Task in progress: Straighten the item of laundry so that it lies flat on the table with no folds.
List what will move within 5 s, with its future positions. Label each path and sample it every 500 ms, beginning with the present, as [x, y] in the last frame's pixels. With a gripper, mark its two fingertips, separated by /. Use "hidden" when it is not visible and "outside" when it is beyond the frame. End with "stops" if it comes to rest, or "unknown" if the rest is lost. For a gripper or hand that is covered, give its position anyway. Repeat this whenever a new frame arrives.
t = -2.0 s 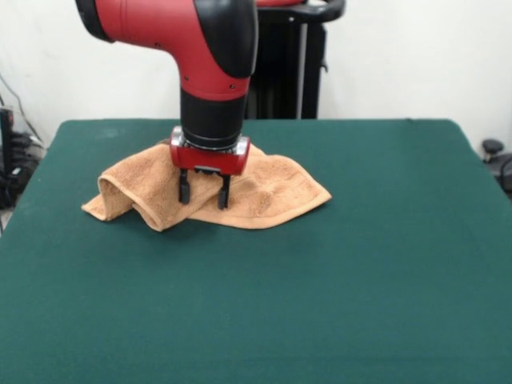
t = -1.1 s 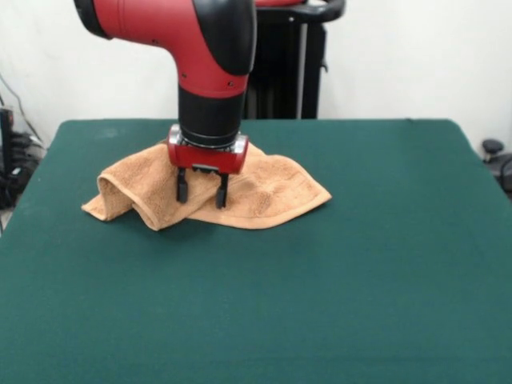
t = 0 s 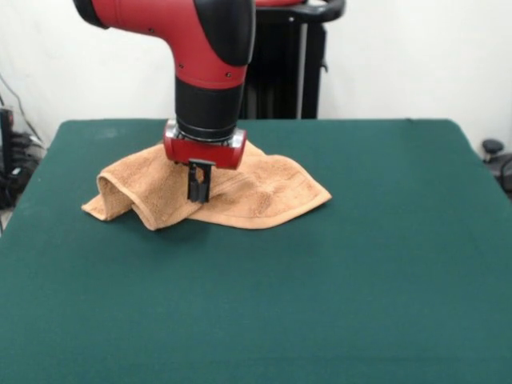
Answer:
gripper: [201, 201]/[201, 201] [195, 194]/[195, 194] [201, 194]/[176, 190] [202, 195]/[173, 189] [207, 197]/[179, 192] [215, 202]/[187, 196] [228, 217]/[198, 212] [229, 229]/[201, 223] [207, 228]/[180, 222] [195, 224]/[167, 217] [189, 212]/[161, 205]

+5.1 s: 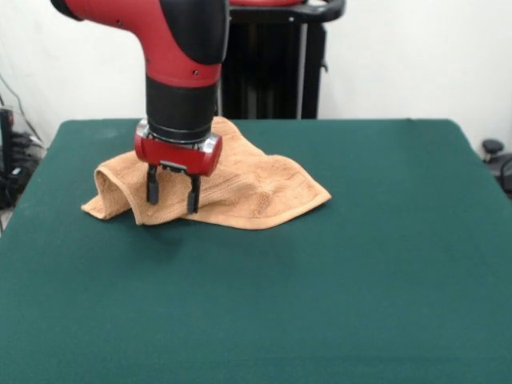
orange towel: [207, 180] [207, 180] [206, 180] [206, 180] [200, 177] [198, 177] [198, 175] [209, 171] [219, 169] stops
gripper: [188, 211]/[160, 203] [190, 209]/[162, 201] [183, 204]/[156, 196] [176, 189]/[149, 182] [160, 176]/[134, 169] [155, 176]/[129, 169] [162, 174]/[137, 167] [186, 159]/[162, 154] [195, 160]/[171, 155] [199, 166]/[175, 161] [200, 167]/[177, 163]

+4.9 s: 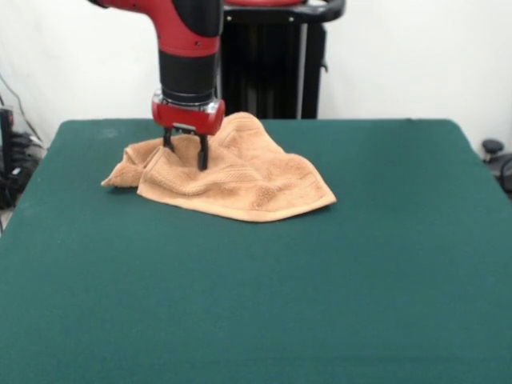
gripper: [200, 168]/[177, 163] [197, 157]/[173, 152] [192, 138]/[168, 132] [192, 134]/[168, 129] [190, 136]/[166, 130] [182, 137]/[158, 131] [171, 140]/[147, 134] [156, 158]/[131, 152] [158, 173]/[133, 167] [161, 176]/[136, 170] [167, 178]/[143, 172]

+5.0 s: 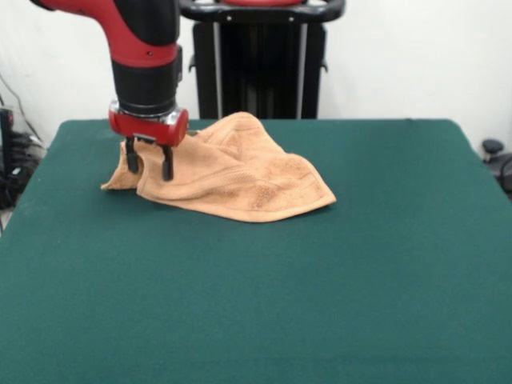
gripper: [167, 178]/[143, 172] [177, 182]/[153, 176] [177, 182]/[153, 176] [178, 182]/[154, 177] [179, 182]/[155, 177] [181, 182]/[157, 177] [171, 180]/[171, 180] [171, 180]/[171, 180] [169, 180]/[169, 180] [157, 189]/[157, 189] [147, 200]/[147, 200]

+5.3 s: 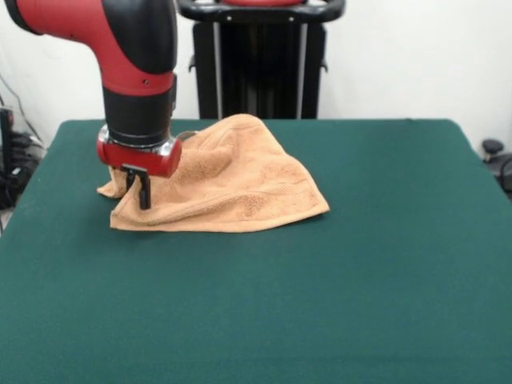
orange towel: [214, 178] [212, 181] [211, 182] [211, 182] [207, 187] [201, 192] [197, 197] [199, 200] [200, 203] [198, 203] [193, 202]
gripper: [142, 208]/[142, 208] [140, 221]/[140, 221] [139, 223]/[139, 223] [140, 224]/[140, 224] [139, 219]/[139, 219] [133, 207]/[133, 207] [135, 202]/[135, 202] [142, 212]/[142, 212] [153, 240]/[153, 240] [147, 252]/[147, 252] [134, 243]/[134, 243]

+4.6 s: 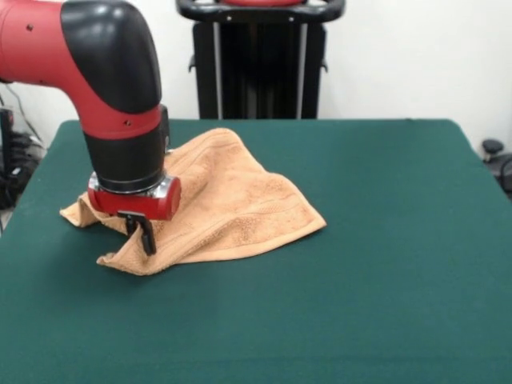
orange towel: [198, 203] [192, 202] stops
gripper: [147, 253]/[147, 253] [130, 240]/[130, 240] [109, 206]/[109, 206] [115, 209]/[115, 209] [137, 220]/[137, 220] [140, 229]/[140, 229] [135, 234]/[135, 234] stops

